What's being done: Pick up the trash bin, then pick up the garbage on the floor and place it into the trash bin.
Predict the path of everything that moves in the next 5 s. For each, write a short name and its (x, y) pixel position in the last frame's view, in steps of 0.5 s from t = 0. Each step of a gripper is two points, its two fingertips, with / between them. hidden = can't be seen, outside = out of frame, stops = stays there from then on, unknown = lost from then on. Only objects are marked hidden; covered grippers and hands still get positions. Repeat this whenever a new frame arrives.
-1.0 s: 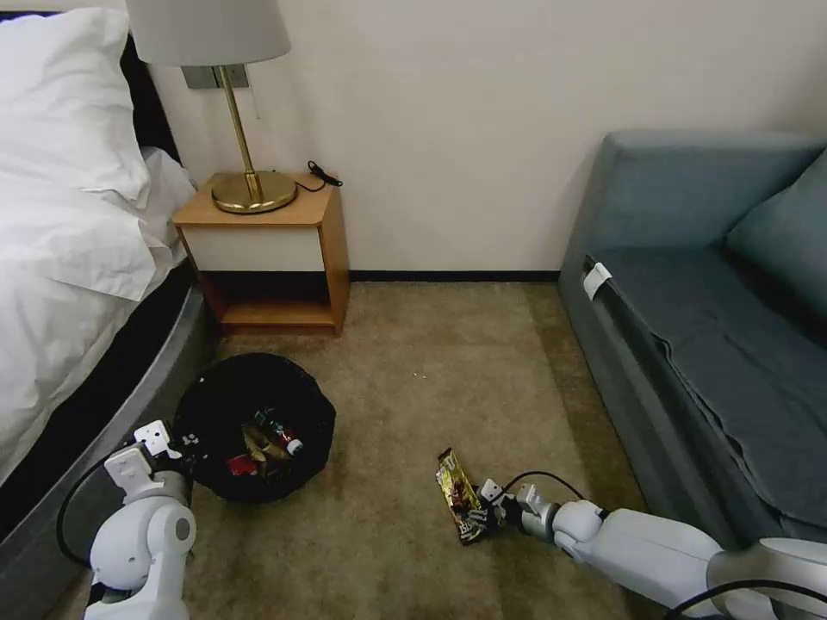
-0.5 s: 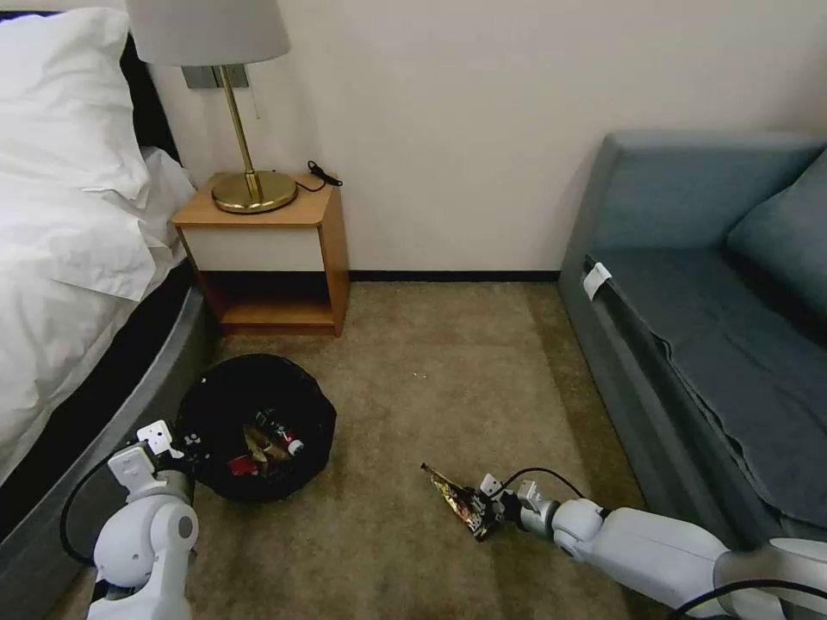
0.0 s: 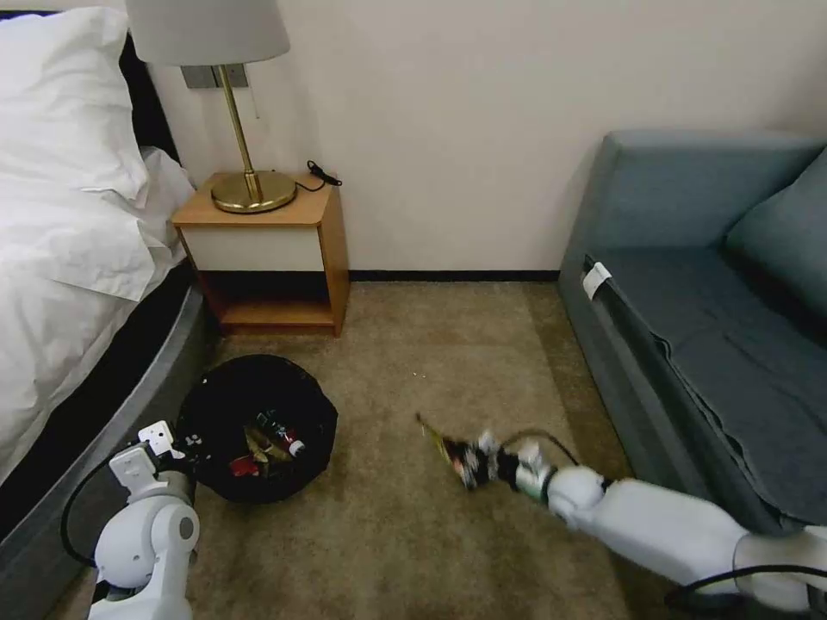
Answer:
trash bin with black liner: (257, 429) (265, 425) (274, 422) (282, 430) (291, 440) (296, 447) stops
yellow snack wrapper: (450, 453) (357, 431) (264, 409) (261, 420) (280, 439) (292, 450) stops
robot's left gripper: (190, 434)/(191, 433) (204, 431)/(206, 430) (212, 426)/(214, 425) (215, 423)/(216, 423) (225, 443)/(226, 442) (234, 467)/(235, 466) (225, 462)/(236, 455) (188, 410)/(229, 394) (186, 376)/(245, 369) (204, 373)/(264, 371) (212, 384)/(272, 383)
robot's right gripper: (455, 465)/(455, 466) (330, 308)/(330, 308) (248, 395)/(248, 395) (273, 386)/(256, 402) (294, 343)/(252, 379) (311, 334)/(266, 372) (320, 335)/(275, 371) (350, 310)/(303, 340) (548, 239)/(485, 251) (698, 323)/(612, 315) (627, 372)/(552, 358)

